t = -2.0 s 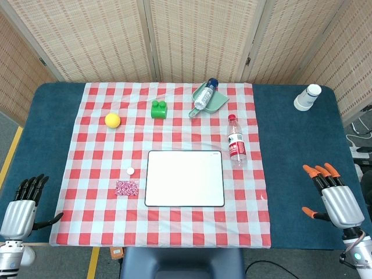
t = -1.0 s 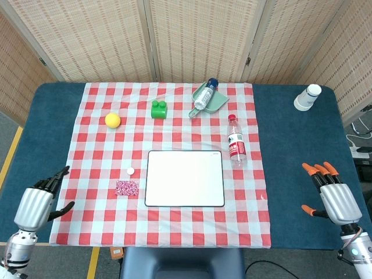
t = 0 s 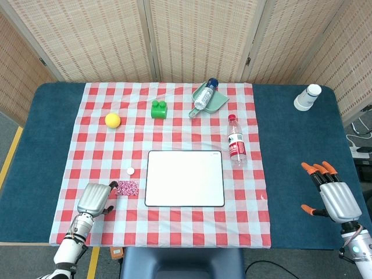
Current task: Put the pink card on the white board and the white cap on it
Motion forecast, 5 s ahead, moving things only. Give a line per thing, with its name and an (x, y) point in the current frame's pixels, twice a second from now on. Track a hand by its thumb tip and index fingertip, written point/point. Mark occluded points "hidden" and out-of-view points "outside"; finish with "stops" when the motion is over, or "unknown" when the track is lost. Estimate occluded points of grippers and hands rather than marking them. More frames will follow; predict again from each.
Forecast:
pink patterned card: (127, 188) (127, 188) (127, 188) (127, 188) (127, 188) (127, 188) (130, 186) (156, 179) (176, 174) (182, 171) (183, 171)
left robot hand: (113, 207)/(117, 184) (123, 204)/(127, 180) (126, 199)/(129, 176) (126, 200)/(131, 178) (127, 199)/(131, 176) (127, 197)/(130, 176) (129, 195)/(133, 174) (154, 188)/(159, 166) (176, 183)/(180, 161) (181, 180)/(185, 157) (166, 174)/(169, 151)
right robot hand: (302, 206)/(302, 163) (303, 205)/(304, 163) (305, 205)/(306, 162) (305, 204)/(306, 162) (305, 204)/(307, 161) (305, 204)/(307, 161) (305, 203)/(306, 161) (306, 203)/(308, 161) (309, 201)/(312, 158) stops

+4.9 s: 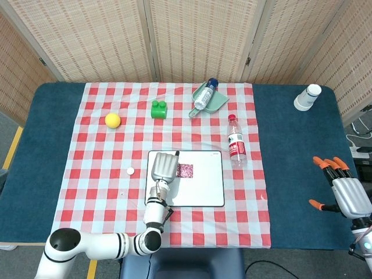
small white cap: (131, 171) (131, 171) (131, 171) (131, 171) (131, 171) (131, 171) (131, 171) (131, 170) (144, 168) hidden hidden
left robot hand: (176, 174)/(178, 152) (129, 173)/(133, 148) (126, 176)/(129, 153) (129, 178)/(132, 157) (130, 177)/(133, 157) (132, 177)/(134, 159) (131, 176)/(133, 158) (131, 175)/(134, 158) (148, 174)/(152, 156) (176, 176)/(179, 159) (184, 176)/(188, 159)

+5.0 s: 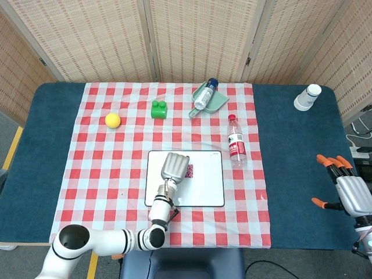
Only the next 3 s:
left robot hand: (184, 176)/(188, 159) (184, 176)/(188, 158) (184, 176)/(188, 157) (180, 172)/(183, 152) (142, 170)/(143, 150) (93, 192)/(92, 167) (70, 217)/(68, 184)
right robot hand: (312, 199)/(317, 156) (312, 198)/(317, 155) (312, 198)/(317, 155) (311, 199)/(316, 156) (308, 197)/(312, 157) (305, 194)/(308, 158) (303, 194)/(306, 158)

